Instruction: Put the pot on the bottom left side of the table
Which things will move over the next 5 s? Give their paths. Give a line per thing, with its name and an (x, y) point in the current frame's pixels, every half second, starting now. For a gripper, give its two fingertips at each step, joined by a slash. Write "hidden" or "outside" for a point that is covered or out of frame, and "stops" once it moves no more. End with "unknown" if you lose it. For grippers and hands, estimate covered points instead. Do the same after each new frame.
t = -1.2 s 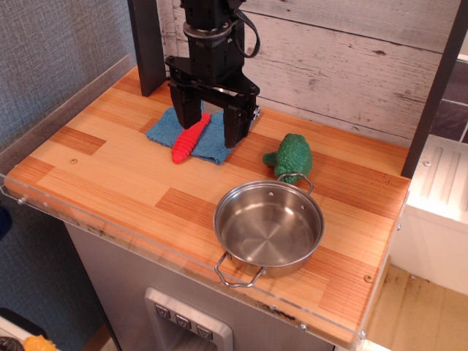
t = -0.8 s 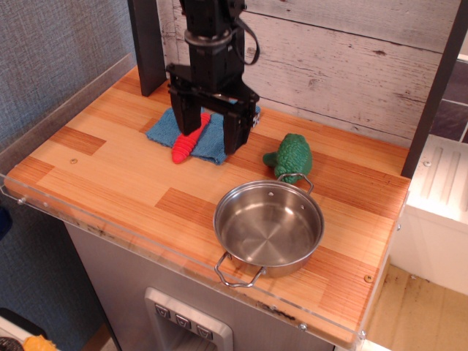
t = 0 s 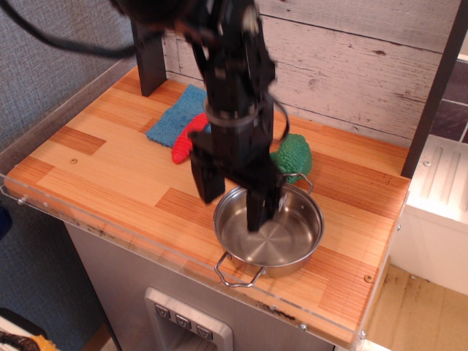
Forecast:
silver metal pot: (268, 229) (269, 229) (273, 232) (280, 242) (236, 181) (165, 141) (114, 137) (112, 144) (111, 148) (102, 150) (88, 151)
black robot gripper: (211, 200)/(256, 228) (208, 216)/(248, 243) (219, 220)/(244, 239) (227, 226)/(241, 238) (183, 172)/(194, 180) (115, 139)/(126, 146) (69, 136)/(81, 143) (68, 142)/(79, 148) (66, 146)/(77, 152) (56, 146)/(68, 152) (41, 146)/(53, 151)

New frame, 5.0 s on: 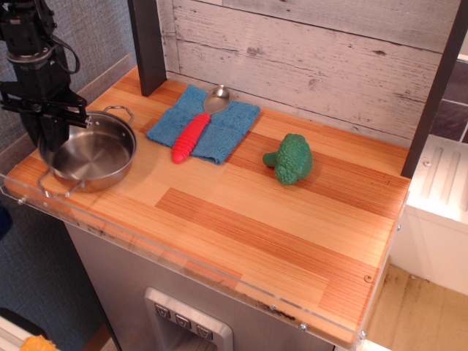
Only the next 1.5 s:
black robot gripper: (41, 146)/(53, 151) (44, 143)/(79, 151) (94, 128)/(131, 142) (144, 114)/(184, 133)

